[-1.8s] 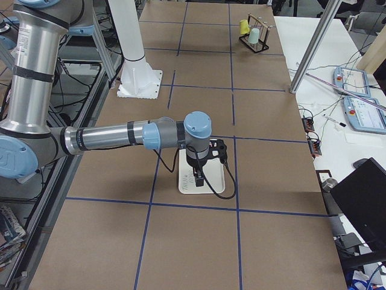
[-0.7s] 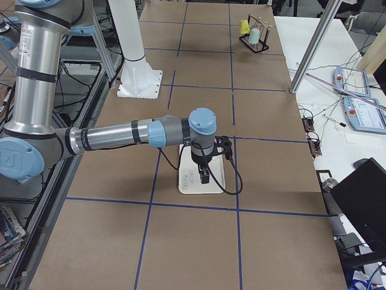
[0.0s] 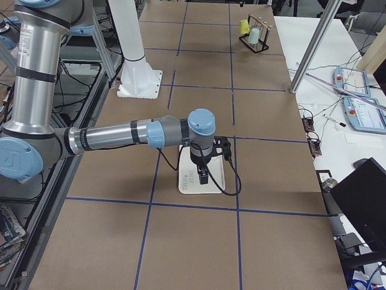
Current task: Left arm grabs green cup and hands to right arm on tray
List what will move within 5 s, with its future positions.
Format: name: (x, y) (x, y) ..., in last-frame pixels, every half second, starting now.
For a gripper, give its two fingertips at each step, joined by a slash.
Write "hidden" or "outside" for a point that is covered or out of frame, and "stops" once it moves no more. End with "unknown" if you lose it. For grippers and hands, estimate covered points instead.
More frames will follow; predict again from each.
pale green cup: (254, 36) (254, 36) (254, 36) (254, 36) (254, 36) (253, 36) (255, 30) (256, 21) (249, 30) (241, 38) (232, 42)
robot's left gripper: (243, 4)/(241, 9) (250, 20)/(249, 27) (254, 27)/(254, 34) (255, 30)/(255, 37) (255, 31)/(254, 38) (254, 32)/(254, 38) (256, 29)/(256, 33) (258, 12)/(258, 16) (250, 15)/(252, 18) (241, 36)/(244, 37) (231, 50)/(234, 49)
robot's right gripper: (198, 162)/(202, 181) (197, 163)/(201, 182) (197, 163)/(201, 183) (197, 164)/(200, 183) (196, 164)/(200, 183) (196, 164)/(200, 183) (196, 164)/(200, 183) (196, 164)/(200, 183) (199, 161)/(202, 180) (210, 144)/(211, 162) (213, 116)/(212, 135)

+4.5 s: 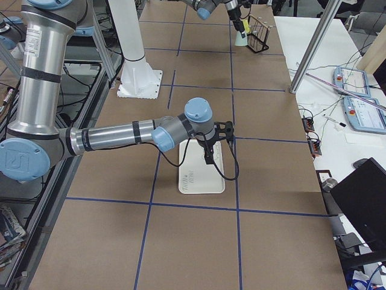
pale green cup: (241, 39) (232, 43) (222, 46) (213, 50) (206, 48) (204, 46) (202, 45) (199, 45) stops
robot's left gripper: (241, 36)/(243, 38) (230, 50)/(234, 49) (220, 56)/(224, 51) (211, 54)/(216, 47) (204, 51)/(209, 43) (203, 50)/(208, 42) (200, 49)/(204, 40) (197, 50)/(202, 42) (194, 52)/(199, 44) stops
robot's right gripper: (210, 143)/(211, 162) (213, 116)/(212, 134) (215, 89)/(213, 107) (208, 65)/(207, 83) (199, 46)/(199, 63) (193, 37)/(193, 54) (193, 36)/(192, 52) (193, 35)/(193, 51) (193, 35)/(193, 51) (194, 36)/(194, 51) (194, 39)/(194, 47)

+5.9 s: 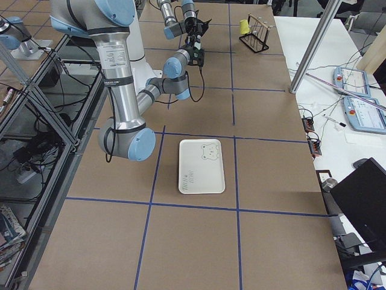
pale green cup: (197, 45) (197, 45) (197, 46) (197, 47) (201, 55) (210, 73) (211, 99) (207, 128) (204, 154) stops
robot's left gripper: (192, 52)/(198, 44) (192, 52)/(197, 45) (191, 53)/(197, 45) (197, 52)/(204, 41) (219, 51)/(225, 42) (228, 47)/(234, 46) (227, 31)/(228, 37) (224, 12)/(222, 18) outside/(208, 4) outside outside
robot's right gripper: (195, 40)/(195, 47) (195, 41)/(195, 47) (195, 44)/(195, 45) (195, 44)/(195, 45) (198, 48)/(198, 49) (209, 65)/(209, 66) (218, 95)/(218, 96) (214, 129)/(214, 129) (201, 149)/(202, 149) (202, 152)/(202, 152) (204, 153)/(204, 153)

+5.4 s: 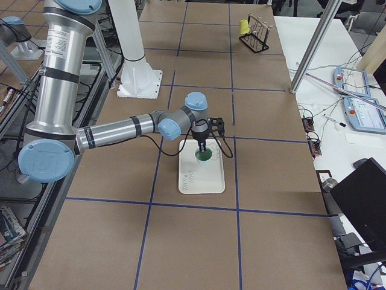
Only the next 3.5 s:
robot's right gripper: (202, 151)/(202, 152) (198, 155)/(198, 156) (200, 153)/(200, 156) (202, 142)/(205, 155) (202, 147)/(208, 164) (190, 167)/(195, 186) (184, 171)/(186, 192) (185, 170)/(186, 191)

